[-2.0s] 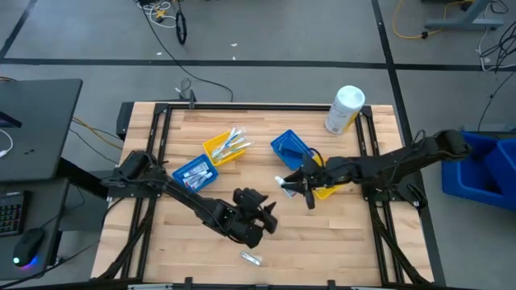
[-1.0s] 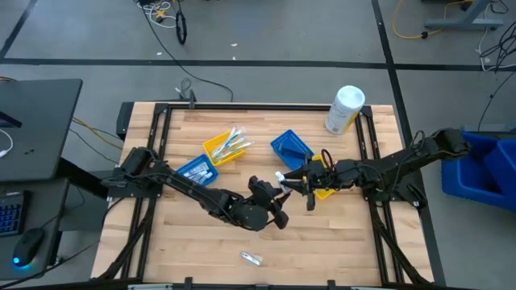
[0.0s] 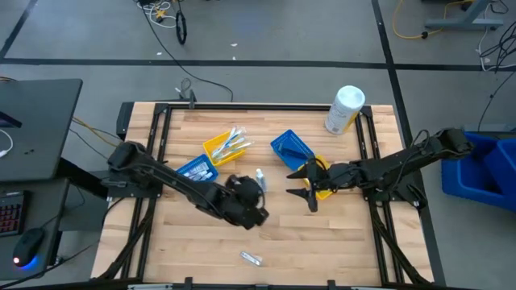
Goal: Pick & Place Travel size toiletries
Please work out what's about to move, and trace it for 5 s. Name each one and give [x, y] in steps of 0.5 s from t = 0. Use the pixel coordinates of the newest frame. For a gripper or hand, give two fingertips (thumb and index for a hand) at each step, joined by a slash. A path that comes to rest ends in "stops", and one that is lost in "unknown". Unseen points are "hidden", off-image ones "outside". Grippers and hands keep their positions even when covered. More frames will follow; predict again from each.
small white-capped bottle: [261, 180] [202, 170] hidden hidden hidden [200, 179] stops
small silver toiletry tube: [251, 259] [251, 259] [251, 259] [251, 259] [251, 259] [251, 259] [251, 259] [251, 259] [250, 258] [254, 242] [277, 221]
robot's left gripper: [264, 193]/[264, 194] [197, 186]/[198, 186] [187, 180]/[187, 180] [186, 178]/[187, 180] [188, 170]/[192, 177] [240, 199]/[242, 207] [256, 239]/[256, 249] [249, 252]/[249, 260] [246, 249]/[245, 260] [251, 244]/[251, 247] [270, 224]/[271, 227]
robot's right gripper: [286, 190]/[287, 178] [288, 191]/[289, 179] [288, 191]/[289, 179] [288, 191]/[289, 179] [291, 194]/[293, 180] [292, 196]/[293, 183] [293, 200]/[293, 189] [294, 204]/[294, 193] [296, 211]/[295, 200] [289, 221]/[287, 210] [286, 228]/[283, 216]

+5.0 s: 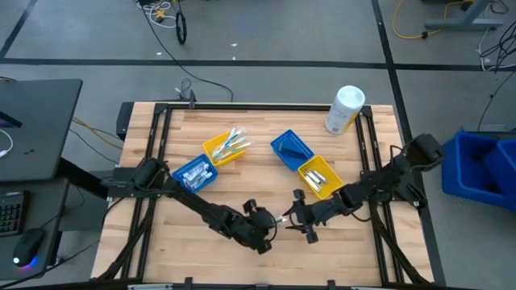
small silver toiletry tube: [277, 221] [281, 222] [283, 222] [285, 219] [306, 198] [320, 181] [317, 180] hidden hidden hidden [314, 179]
robot's left gripper: [270, 224]/[271, 227] [277, 222]/[278, 225] [279, 220]/[280, 224] [279, 215]/[281, 221] [278, 212]/[282, 220] [278, 211]/[281, 219] [278, 211]/[282, 219] [279, 211]/[282, 220] [279, 218]/[281, 225] [280, 213]/[282, 222] [263, 191]/[264, 200]
robot's right gripper: [286, 228]/[283, 216] [285, 226]/[282, 212] [284, 223]/[283, 217] [285, 220]/[285, 218] [297, 205]/[297, 203] [321, 176]/[323, 174] [318, 175]/[323, 170] [301, 184]/[306, 175] [295, 193]/[295, 187] [302, 202]/[300, 194] [326, 198]/[322, 190]

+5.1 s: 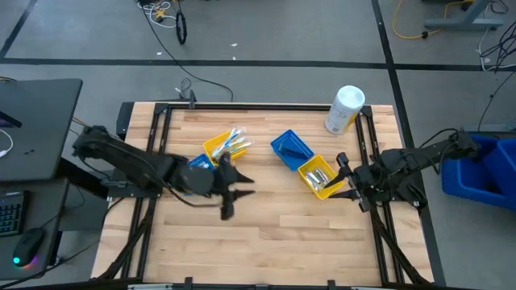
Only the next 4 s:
human hand: outside outside [0, 264]/[5, 255] [3, 258]/[12, 248] [7, 252]/[20, 241] [10, 247]/[26, 235] stops
robot's left gripper: [257, 184]/[257, 193] [229, 165]/[230, 174] [217, 169]/[215, 177] [207, 164]/[206, 172] [202, 166]/[201, 174] stops
robot's right gripper: [328, 197]/[324, 188] [331, 195]/[327, 187] [335, 193]/[331, 184] [342, 187]/[339, 178] [339, 189]/[336, 181] [339, 191]/[335, 183] [335, 196]/[332, 188] stops

